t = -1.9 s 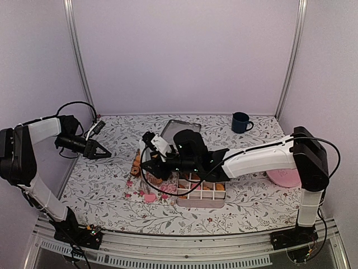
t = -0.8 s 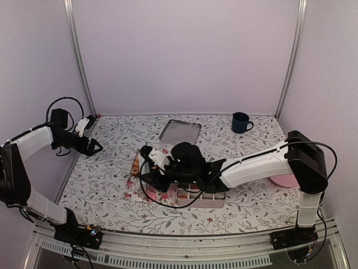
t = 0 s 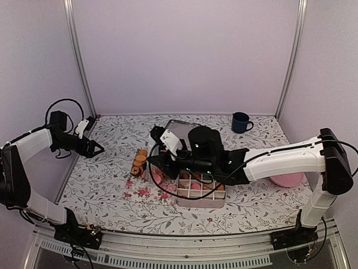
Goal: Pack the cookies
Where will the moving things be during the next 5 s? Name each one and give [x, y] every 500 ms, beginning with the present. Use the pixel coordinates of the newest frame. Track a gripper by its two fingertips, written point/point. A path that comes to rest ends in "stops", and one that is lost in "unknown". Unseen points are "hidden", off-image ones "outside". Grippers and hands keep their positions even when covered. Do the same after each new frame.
white-handled metal tongs: [154, 161] [170, 165] [185, 170] [192, 171] [180, 155] [166, 144] [162, 148] [162, 150] [168, 146] [174, 142] [189, 153]
pink round cookie: [156, 178] [172, 185] [187, 192] [194, 196] stops
brown cookie: hidden hidden [167, 174] [167, 174] [167, 174] [167, 174] [167, 174] [169, 173] [174, 171] [179, 168] [195, 180]
round golden cookie: hidden hidden [157, 178] [157, 178] [157, 178] [157, 178] [156, 179] [155, 181] [153, 183] [152, 185] [152, 187]
robot's left gripper: [92, 143]/[104, 150] [99, 145]/[109, 153] [100, 146]/[111, 154] [101, 146]/[111, 154] [101, 147]/[111, 156] [101, 148]/[111, 157] stops
robot's right gripper: [149, 159]/[154, 151] [183, 163]/[188, 157] [188, 170]/[193, 164] [188, 171]/[196, 162] [179, 152]/[187, 143] [156, 143]/[163, 136] [154, 149]/[160, 142] [152, 155]/[158, 149] [151, 157]/[155, 152] [157, 137]/[161, 132] [190, 153]/[194, 148]

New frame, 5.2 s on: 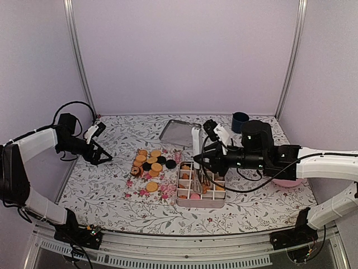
white-handled metal tongs: [197, 161] [200, 166] [201, 166] [187, 155] [165, 142] [153, 145] [149, 147] [147, 149] [141, 150] [144, 152] [145, 151]
brown cookie: [204, 188] [206, 194] [207, 196] stops
robot's right gripper: [195, 158]/[199, 152] [199, 165]/[203, 160] [198, 165]/[205, 158] [192, 152]/[198, 145] [148, 136]/[154, 129] [138, 145]/[144, 139] [147, 147]/[152, 141] [138, 151]/[143, 144] [137, 153]/[142, 146] [140, 153]/[144, 146] [143, 153]/[146, 150]

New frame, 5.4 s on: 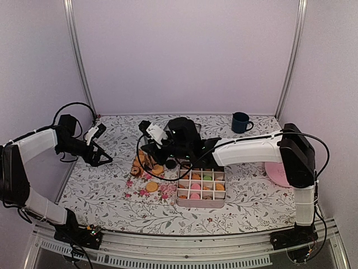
white-handled metal tongs: [147, 150] [147, 148] [150, 145] [154, 145] [158, 145] [155, 144] [152, 150] [150, 151] [145, 152] [139, 159] [138, 161]
round golden cookie: [158, 169] [158, 169] [158, 169] [156, 170] [154, 173] [154, 173] [154, 173] [154, 174] [153, 174] [147, 180] [146, 182]
robot's right gripper: [143, 147]/[146, 144] [144, 149]/[149, 143] [145, 145]/[150, 139] [148, 148]/[154, 141] [152, 146]/[156, 141] [153, 146]/[160, 140] [148, 149]/[155, 143] [143, 151]/[149, 143] [141, 154]/[146, 147] [136, 157]/[140, 151] [135, 155]/[142, 146]

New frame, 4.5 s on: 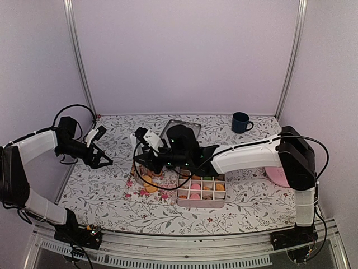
white-handled metal tongs: [138, 160] [138, 161] [136, 159] [144, 157] [149, 156] [149, 156] [149, 156] [149, 156] [147, 156] [143, 155] [139, 152]
robot's left gripper: [104, 154]/[112, 163] [104, 154]/[112, 162] [106, 154]/[113, 162] [136, 159]/[139, 167] [118, 147]/[126, 150] [120, 148]/[128, 148] [118, 153]/[128, 150] [123, 153]/[133, 149] [126, 151]/[133, 149] [133, 148]/[138, 147] [140, 146]/[142, 146]
robot's right gripper: [135, 158]/[139, 152] [136, 154]/[143, 145] [144, 140]/[149, 135] [152, 151]/[156, 146] [152, 149]/[157, 143] [154, 150]/[159, 146] [152, 153]/[157, 148] [152, 157]/[156, 152] [152, 157]/[156, 153] [154, 156]/[157, 152] [155, 156]/[158, 153]

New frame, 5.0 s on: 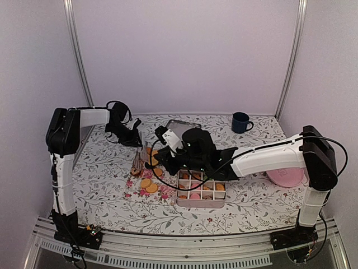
white-handled metal tongs: [139, 152] [140, 150] [143, 143] [141, 134] [141, 137] [143, 141] stops
round golden cookie: [138, 164] [133, 169] stops
sprinkled chocolate cookie: [135, 171] [127, 169] [121, 164] stops
robot's left gripper: [139, 146]/[141, 146] [146, 143]/[146, 143] [150, 136]/[151, 136] [153, 128]/[153, 127] [153, 130]/[152, 130] [155, 134]/[154, 134] [151, 151]/[148, 152] [145, 152]/[144, 152] [144, 151]/[144, 151] stops
robot's right gripper: [155, 156]/[158, 153] [155, 157]/[159, 154] [155, 151]/[162, 146] [158, 144]/[165, 138] [155, 128]/[160, 125] [156, 123]/[157, 123] [155, 121]/[155, 121] [155, 123]/[156, 122] [154, 139]/[160, 132] [148, 131]/[152, 125] [144, 133]/[147, 129]

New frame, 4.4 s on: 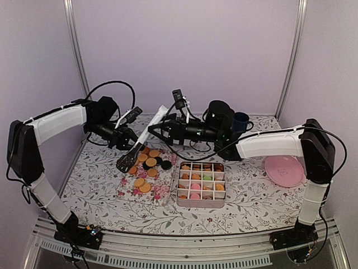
white-handled metal tongs: [143, 139] [144, 140] [144, 142] [145, 143] [146, 144] [149, 143] [150, 145] [147, 153] [151, 156] [150, 158] [150, 159]
robot's left gripper: [144, 148]/[144, 148] [145, 148]/[145, 148] [146, 150]/[146, 150] [146, 152]/[146, 152] [146, 153]/[146, 153] [145, 151]/[145, 155] [121, 128]/[129, 137] [100, 129]/[111, 135] [98, 137]/[109, 143] stops
robot's right gripper: [149, 129]/[153, 123] [144, 132]/[147, 128] [148, 127]/[150, 124] [150, 131]/[150, 128] [148, 135]/[148, 133] [150, 139]/[151, 138] [150, 137]/[153, 134] [135, 146]/[142, 141] [142, 151]/[150, 147] [142, 153]/[151, 147] [141, 154]/[150, 149]

